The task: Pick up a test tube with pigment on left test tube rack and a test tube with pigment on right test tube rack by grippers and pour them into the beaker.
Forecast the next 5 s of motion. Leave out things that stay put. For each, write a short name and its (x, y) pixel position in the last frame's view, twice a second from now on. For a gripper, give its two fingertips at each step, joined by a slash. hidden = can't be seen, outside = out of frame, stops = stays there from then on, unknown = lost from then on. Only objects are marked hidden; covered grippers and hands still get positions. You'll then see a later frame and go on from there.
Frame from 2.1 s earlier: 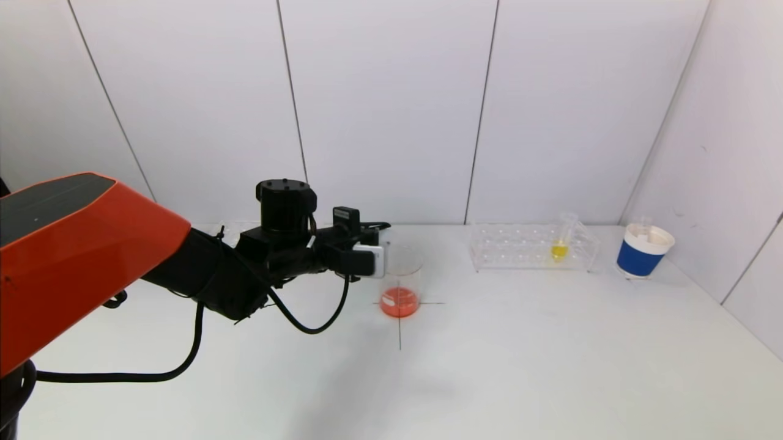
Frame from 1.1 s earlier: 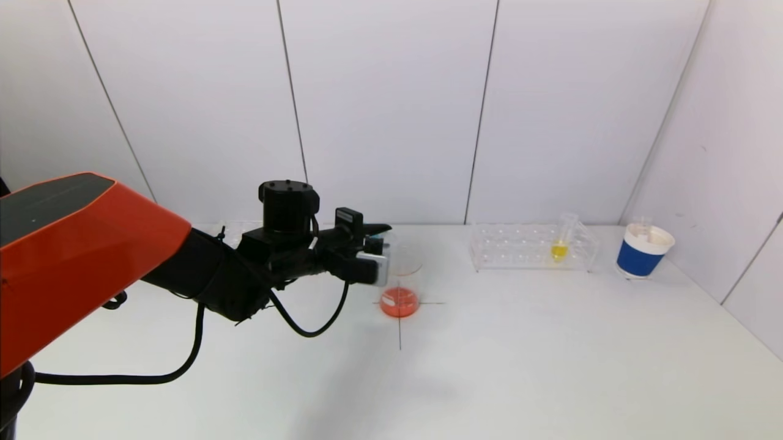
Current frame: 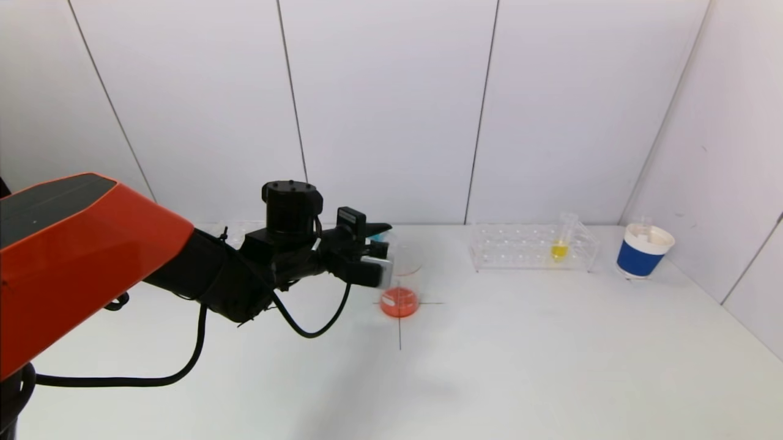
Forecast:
robot's left gripper: (388, 224)/(387, 236) (391, 224)/(389, 236) (389, 224)/(387, 235) (389, 224)/(387, 236) (389, 224)/(386, 235) (389, 223)/(386, 234) (389, 220)/(386, 231) (390, 220)/(386, 230) (390, 219)/(386, 229) (391, 216)/(387, 226) (388, 206)/(387, 218)

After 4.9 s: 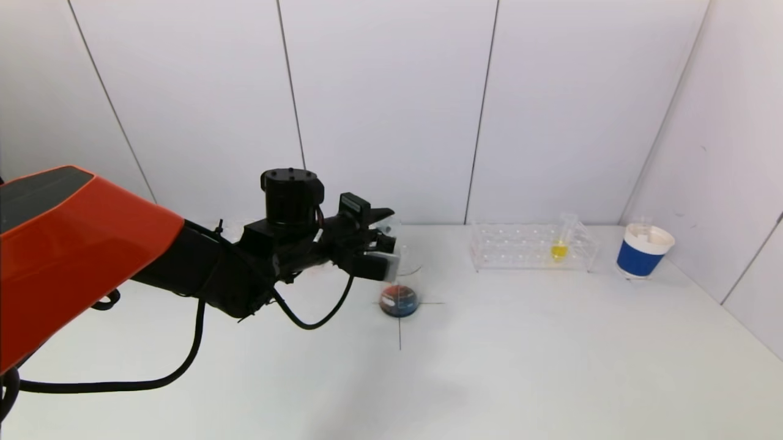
test tube with blue pigment: (373, 224) (369, 215) (361, 198) (328, 161) (294, 125) (214, 98) (152, 103) (127, 123) (136, 145) (138, 162) (130, 180)
robot's left gripper: (390, 208)/(388, 220) (385, 197)/(386, 210) (380, 182)/(383, 196) (368, 155)/(374, 168) (308, 92)/(320, 102) (206, 49)/(223, 56) (131, 63)/(150, 65) (106, 90)/(124, 91) (118, 113)/(134, 113) (130, 146)/(144, 145) (121, 161)/(135, 160)

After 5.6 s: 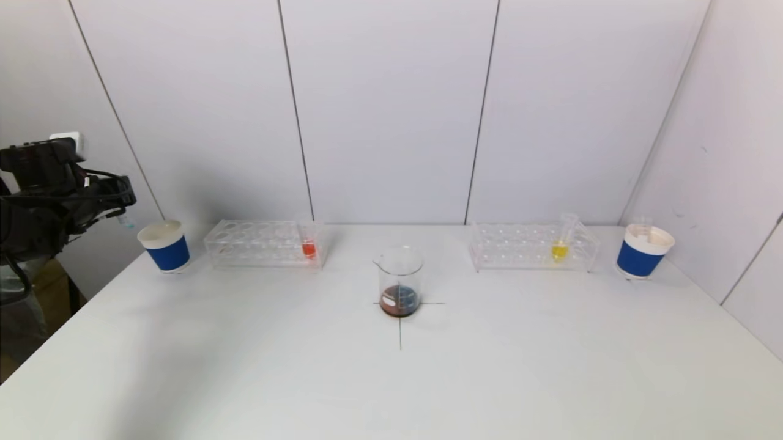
test tube with blue pigment: (120, 202) (126, 197) (139, 198) (143, 210) (149, 220) (151, 227) (153, 230) stops
robot's left gripper: (107, 181)/(119, 179) (112, 178)/(124, 176) (128, 177)/(140, 176) (134, 188)/(145, 186) (140, 201)/(151, 200) (142, 208)/(153, 206) stops

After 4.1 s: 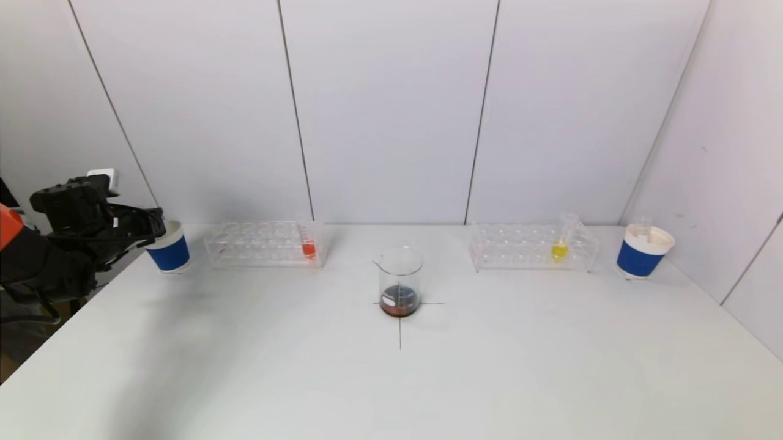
test tube with blue pigment: (153, 229) (153, 229) (155, 235) (156, 241) stops
robot's left gripper: (143, 208)/(154, 206) (143, 208)/(154, 207) (140, 208)/(157, 206) (125, 210)/(172, 204) (123, 211)/(173, 205) (114, 198)/(166, 191) (121, 180)/(177, 176) (102, 183)/(165, 178) (90, 197)/(159, 197) (23, 262)/(98, 262) outside/(46, 382)

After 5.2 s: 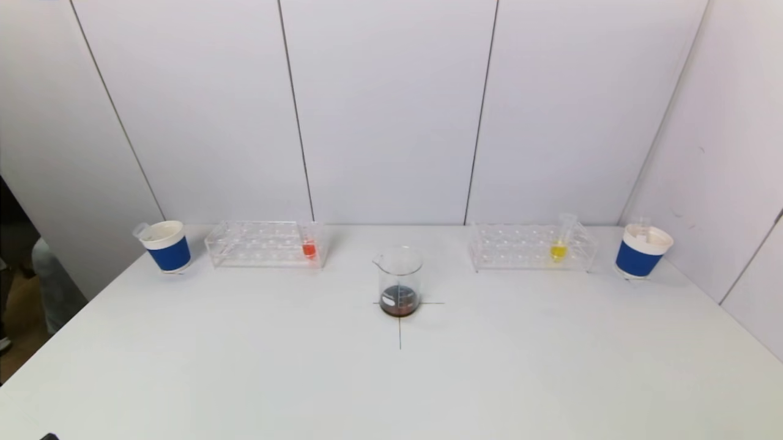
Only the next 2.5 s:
robot's left gripper: outside/(30, 422) outside outside outside outside outside

